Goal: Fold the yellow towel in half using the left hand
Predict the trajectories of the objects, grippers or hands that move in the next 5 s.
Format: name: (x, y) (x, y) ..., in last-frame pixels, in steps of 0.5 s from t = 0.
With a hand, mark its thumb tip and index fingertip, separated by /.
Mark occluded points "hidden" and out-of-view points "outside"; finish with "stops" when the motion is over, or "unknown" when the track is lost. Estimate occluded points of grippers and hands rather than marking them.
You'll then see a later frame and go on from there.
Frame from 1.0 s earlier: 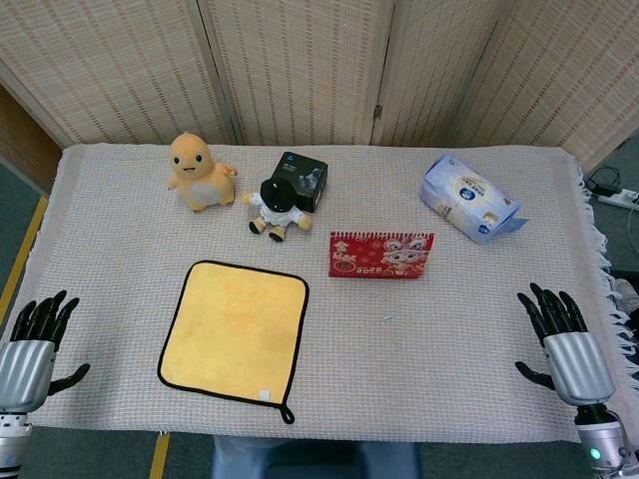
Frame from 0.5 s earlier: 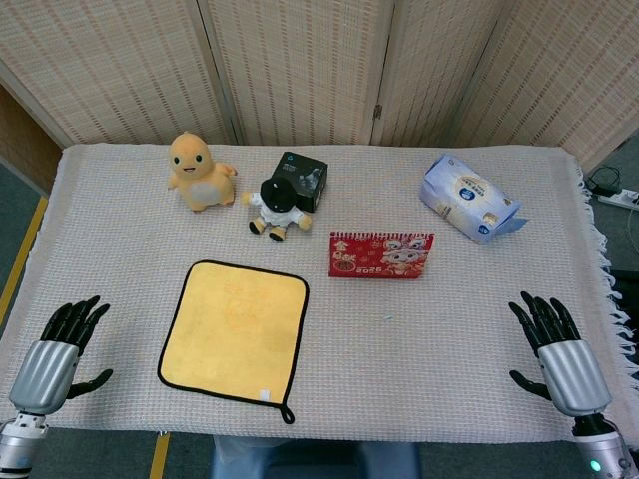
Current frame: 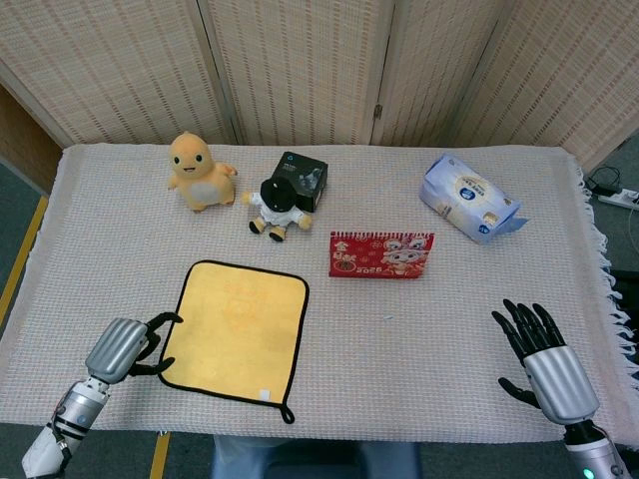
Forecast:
yellow towel with black trim and dark backing: (235, 332) (235, 332) (235, 332) (235, 332) (235, 332) (235, 332) (235, 333) (235, 338) (232, 349) (229, 355) (228, 359)
left robot hand: (173, 359)/(182, 320) (200, 314)/(206, 291) (219, 292)/(226, 274) (231, 276)/(238, 263) (245, 277)/(252, 263) (248, 277)/(255, 265) (248, 279)/(250, 272) (249, 294)/(253, 287) (233, 322)/(237, 314) (223, 356)/(227, 348) (220, 375)/(224, 365)
right robot hand: (499, 380)/(492, 312) (505, 379)/(500, 310) (513, 377)/(511, 307) (521, 375)/(521, 304) (525, 375)/(526, 304) (528, 376)/(530, 305) (527, 376)/(528, 305) (522, 380)/(522, 310) (513, 386)/(508, 316) (505, 392)/(497, 322) (503, 396)/(494, 326)

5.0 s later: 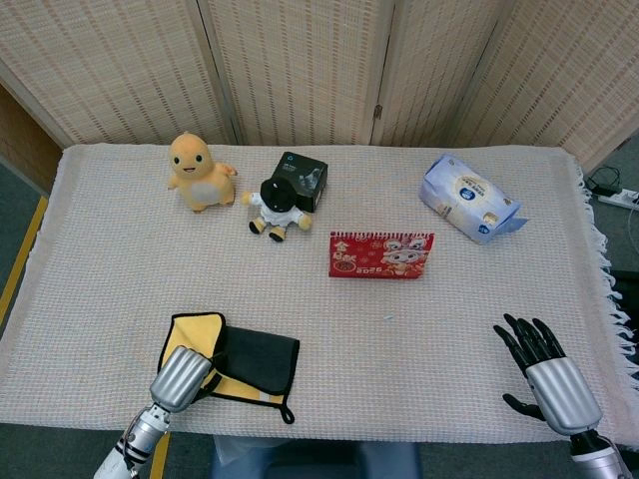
left robot hand: (220, 375)/(224, 365) (217, 382)/(224, 360) (212, 372)/(222, 345) (204, 338)/(214, 314) (206, 328)/(215, 309) (206, 327)/(210, 316) (200, 330)/(202, 323) (174, 353)/(176, 345) (166, 360)/(167, 343) (144, 361)/(152, 339) (111, 362)/(109, 319)

